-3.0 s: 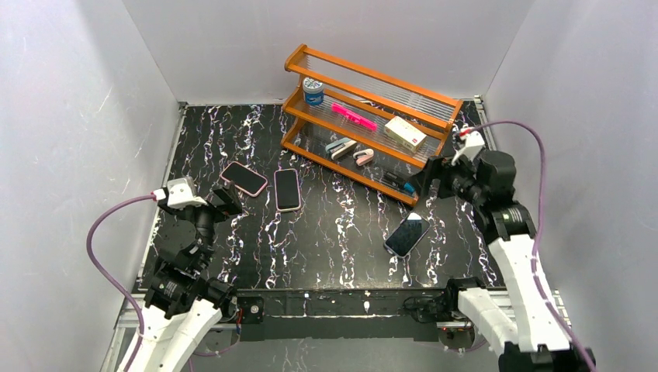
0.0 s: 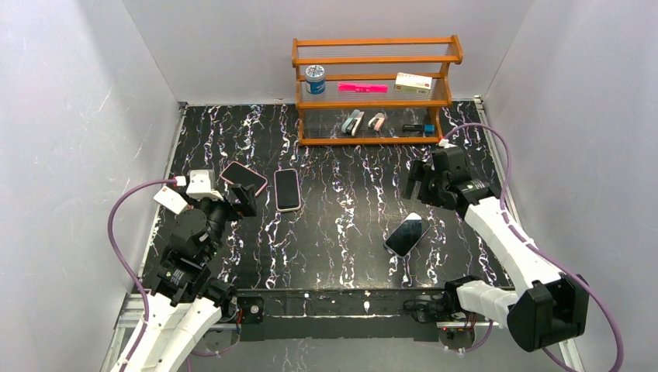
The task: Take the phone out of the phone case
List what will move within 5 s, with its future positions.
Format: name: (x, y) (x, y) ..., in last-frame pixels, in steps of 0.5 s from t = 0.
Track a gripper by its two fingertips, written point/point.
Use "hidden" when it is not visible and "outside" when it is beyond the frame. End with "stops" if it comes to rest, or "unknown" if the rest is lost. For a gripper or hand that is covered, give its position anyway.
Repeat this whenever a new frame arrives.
black phone: (406, 235) (406, 235) (405, 235) (404, 234) (401, 235) (397, 235) (380, 228) (356, 207) (341, 194) (333, 187) (329, 183)
clear phone case: (406, 235) (406, 235) (405, 235) (404, 234) (401, 235) (397, 235) (380, 228) (356, 207) (341, 194) (333, 187) (329, 183)
robot's left gripper: (219, 185)/(252, 184) (219, 186)/(251, 182) (223, 187)/(255, 184) (225, 187)/(257, 185) (226, 187)/(258, 185) (232, 186)/(263, 186) (275, 192)/(300, 194) (297, 193)/(319, 191) (317, 182)/(336, 177) (325, 184)/(332, 183) (318, 179)/(320, 178)
robot's right gripper: (403, 193)/(431, 201) (404, 222)/(430, 238) (400, 227)/(424, 243) (395, 222)/(418, 239) (397, 223)/(420, 240) (394, 227)/(415, 240) (368, 224)/(390, 230) (346, 213)/(363, 206) (330, 196)/(344, 184) (322, 193)/(336, 180) (318, 186)/(334, 173)

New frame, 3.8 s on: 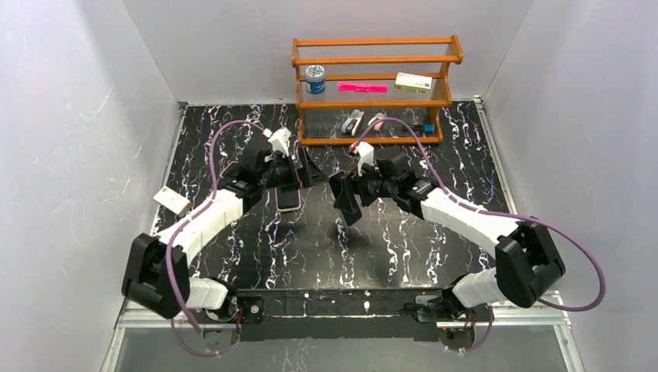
black phone: (345, 198) (334, 188) (330, 184) (327, 180) (326, 179) (321, 186) (318, 175) stops
clear phone case: (345, 198) (334, 188) (330, 184) (327, 180) (326, 179) (321, 186) (318, 175) stops
robot's left gripper: (308, 183)/(328, 178) (322, 181)/(336, 179) (325, 181)/(327, 180) (315, 176)/(316, 176) (323, 173)/(324, 173) (318, 180)/(318, 180) (311, 166)/(312, 166) (313, 169)/(313, 168) (313, 170)/(313, 169) stops
robot's right gripper: (335, 203)/(350, 191) (324, 192)/(338, 179) (319, 190)/(333, 178) (326, 183)/(343, 171) (343, 201)/(354, 189) (339, 209)/(346, 200) (328, 207)/(335, 202) (327, 201)/(332, 196) stops

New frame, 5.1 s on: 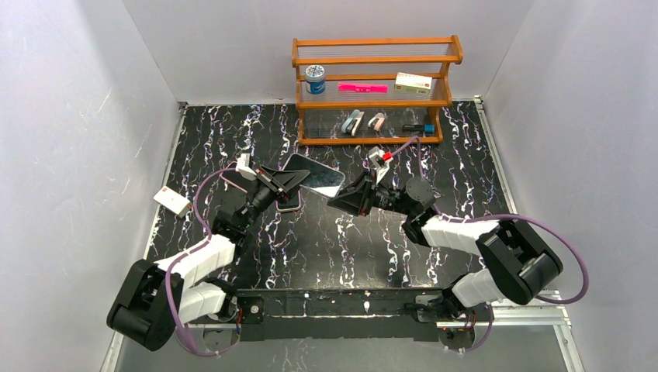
robot's right gripper: (328, 200)/(329, 197) (324, 192)/(324, 188) (327, 190)/(328, 189) (335, 194)/(339, 190) (352, 201)/(360, 190) (352, 203)/(357, 189) (347, 203)/(347, 188) (335, 209)/(332, 197) (333, 211)/(331, 207) (333, 217)/(329, 210) (331, 216)/(331, 215)

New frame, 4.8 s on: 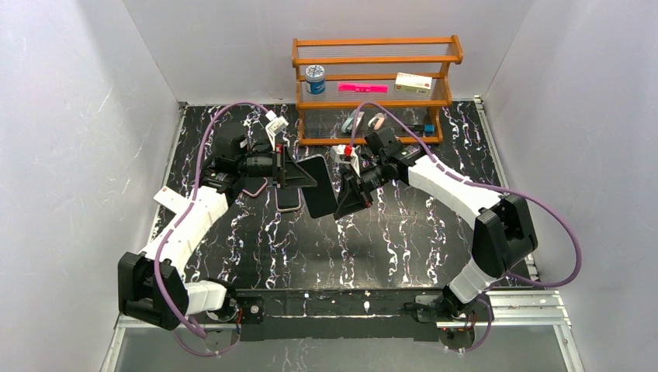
black phone: (318, 186) (314, 187) (311, 188) (311, 188) (308, 183) (306, 179) (307, 177) (308, 177) (308, 177) (312, 179) (318, 183)
clear phone case: (318, 186) (314, 187) (311, 188) (311, 188) (308, 183) (306, 179) (307, 177) (308, 177) (308, 177) (312, 179) (318, 183)
robot's left gripper: (316, 181)/(316, 181) (317, 178)/(317, 179) (317, 177)/(317, 177) (314, 177)/(314, 177) (306, 170)/(307, 170) (305, 169)/(306, 169) (306, 167)/(306, 166) (306, 167)/(307, 167) (307, 168)/(307, 168) (321, 176)/(321, 176) (327, 179)/(328, 179)
robot's right gripper: (332, 215)/(332, 215) (329, 217)/(329, 216) (320, 219)/(320, 218) (322, 202)/(322, 199) (332, 203)/(345, 188) (332, 204)/(337, 202) (329, 199)/(333, 199) (329, 199)/(331, 199) stops

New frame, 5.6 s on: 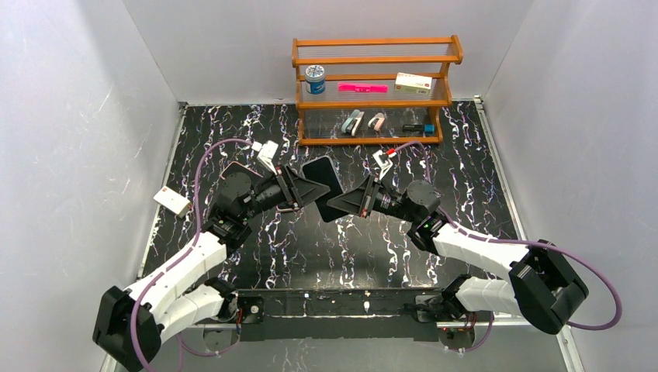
black phone: (325, 188) (331, 183) (334, 179) (333, 180) (340, 180) (352, 179) (370, 179) (380, 181) (378, 183) stops
clear phone case: (325, 188) (331, 183) (334, 179) (333, 180) (332, 179) (331, 175) (342, 181) (352, 187) stops
robot's left gripper: (324, 187)/(329, 188) (310, 193)/(319, 194) (316, 200)/(324, 199) (320, 196)/(328, 195) (329, 190)/(329, 190) (322, 183)/(323, 183) (335, 189)/(336, 189) (345, 195)/(346, 194) (345, 193)/(350, 190) (338, 188)/(354, 183) (339, 189)/(355, 183)
robot's right gripper: (328, 200)/(328, 200) (333, 192)/(333, 192) (334, 192)/(334, 192) (334, 193)/(334, 193) (333, 196)/(333, 196) (346, 195)/(346, 195) (383, 181)/(383, 181) (379, 189)/(379, 189) (374, 188)/(377, 190) (373, 184)/(385, 191) (368, 187)/(386, 191)

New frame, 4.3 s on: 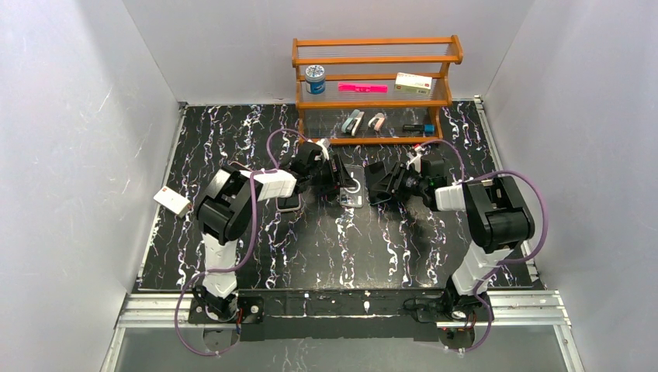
phone in pink case: (287, 190) (287, 190) (287, 190) (287, 190) (287, 190) (287, 190) (287, 190) (292, 199) (301, 200) (306, 199) (311, 198)
robot's left gripper: (340, 189)/(353, 185) (338, 188)/(354, 183) (338, 189)/(355, 184) (299, 186)/(325, 181) (273, 185)/(301, 180) (271, 190)/(298, 186) (276, 190)/(297, 187) (282, 201)/(301, 196) (293, 202)/(311, 193) (302, 204)/(318, 194) (300, 199)/(318, 191)
robot's right gripper: (372, 187)/(380, 192) (370, 185)/(387, 190) (368, 190)/(387, 194) (379, 191)/(401, 195) (388, 193)/(410, 193) (390, 194)/(413, 193) (386, 196)/(408, 194) (354, 213)/(372, 209) (318, 218)/(335, 214) (309, 215)/(322, 212) (312, 212)/(314, 211)

